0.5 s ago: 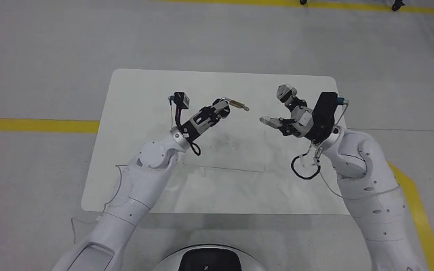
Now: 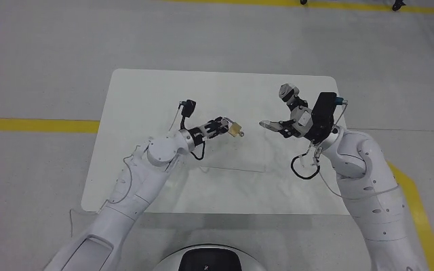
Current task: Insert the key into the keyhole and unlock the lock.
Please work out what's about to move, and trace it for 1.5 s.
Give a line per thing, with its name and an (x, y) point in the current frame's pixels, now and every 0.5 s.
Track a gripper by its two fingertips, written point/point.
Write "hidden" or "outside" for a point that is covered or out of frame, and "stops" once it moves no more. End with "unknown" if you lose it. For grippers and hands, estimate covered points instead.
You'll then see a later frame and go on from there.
brass padlock with key: (233, 128) (227, 135) (223, 139) (222, 138)
robot's left gripper: (227, 121)/(228, 121) (222, 129)/(224, 129) (210, 123)/(219, 106) (136, 97)/(161, 86)

